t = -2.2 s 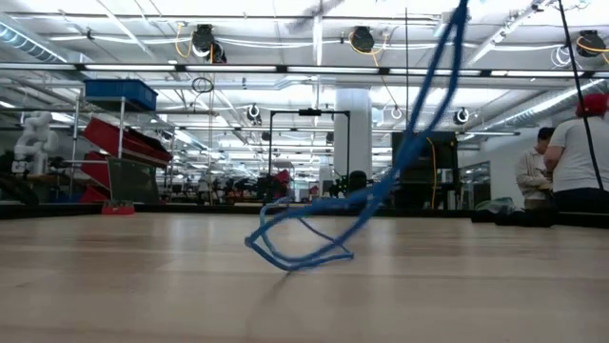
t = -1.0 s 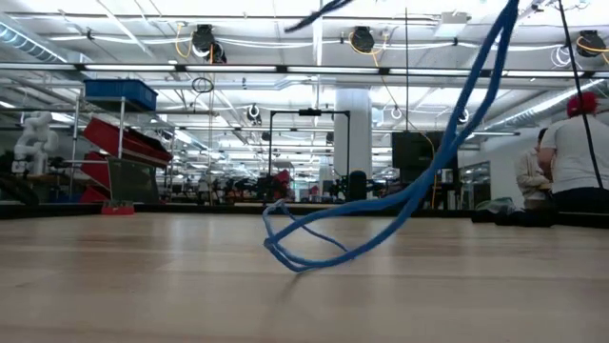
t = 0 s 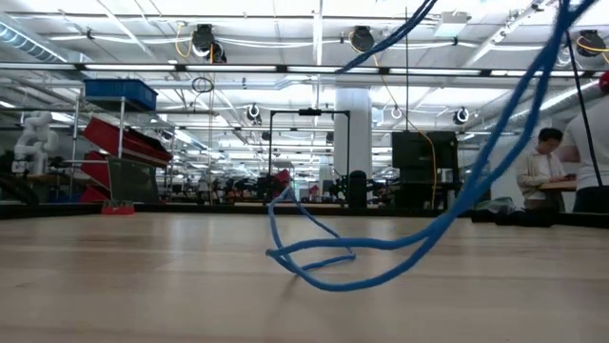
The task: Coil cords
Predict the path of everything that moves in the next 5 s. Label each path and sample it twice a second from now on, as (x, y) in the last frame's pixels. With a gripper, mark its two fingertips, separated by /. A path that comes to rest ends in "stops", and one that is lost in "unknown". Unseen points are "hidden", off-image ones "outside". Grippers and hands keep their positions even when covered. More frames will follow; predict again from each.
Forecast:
blue cord: (433, 200) (442, 210) (433, 243) (442, 229) (447, 210) (447, 218) (447, 227) (417, 229) (381, 175) (359, 181) (377, 181)
right gripper: outside outside outside outside outside outside outside outside outside (451, 120)/(455, 145) (494, 209)/(502, 227)

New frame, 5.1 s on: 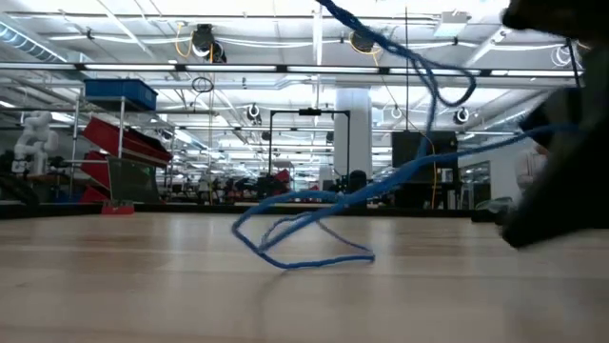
blue cord: (381, 181) (403, 160) (376, 157) (347, 152) (347, 152) (346, 152) (343, 152) (327, 159) (319, 167) (310, 169) (300, 170)

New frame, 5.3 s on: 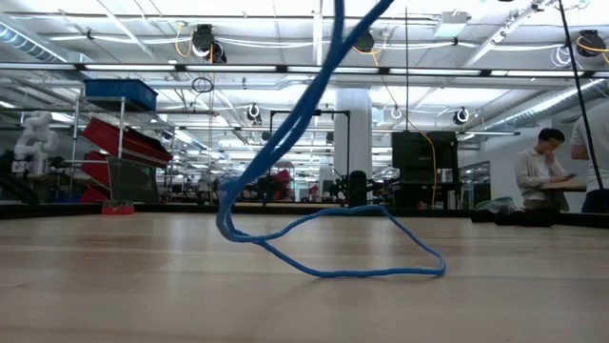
blue cord: (295, 171) (287, 174) (276, 180) (286, 212) (373, 232) (455, 226) (485, 226) (482, 191) (416, 174) (405, 195) (409, 243)
right gripper: outside outside outside outside (404, 142)/(416, 160) (557, 269)/(577, 292) outside outside outside outside outside

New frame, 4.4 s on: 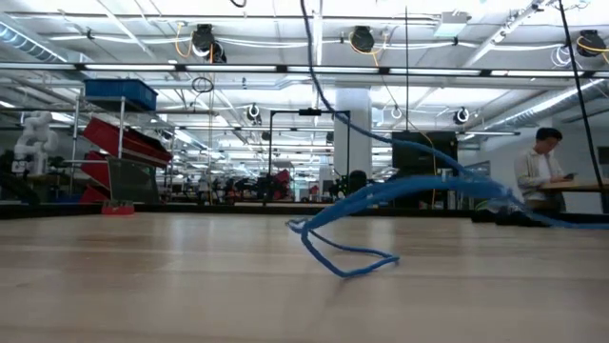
blue cord: (404, 186) (408, 233) (413, 251) (406, 245) (418, 240) (426, 234) (418, 237) (415, 230) (414, 232) (429, 226) (439, 224)
right gripper: outside outside outside outside outside (370, 18)/(372, 34) (376, 21)/(375, 49) (365, 5)/(366, 19) (366, 5)/(369, 17) outside outside

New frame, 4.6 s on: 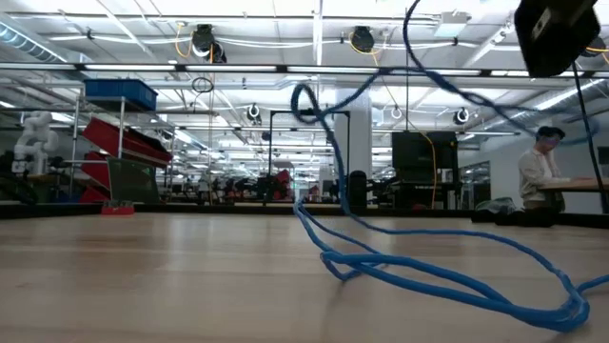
blue cord: (433, 224) (441, 224) (449, 224) (457, 224) (449, 229) (442, 235) (443, 236) (458, 232) (447, 286) (447, 276) (452, 281)

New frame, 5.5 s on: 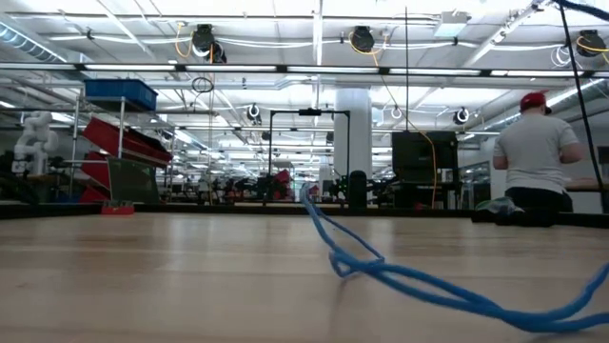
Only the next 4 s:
blue cord: (452, 286) (452, 281) (452, 285) (425, 272) (389, 242) (396, 239) stops

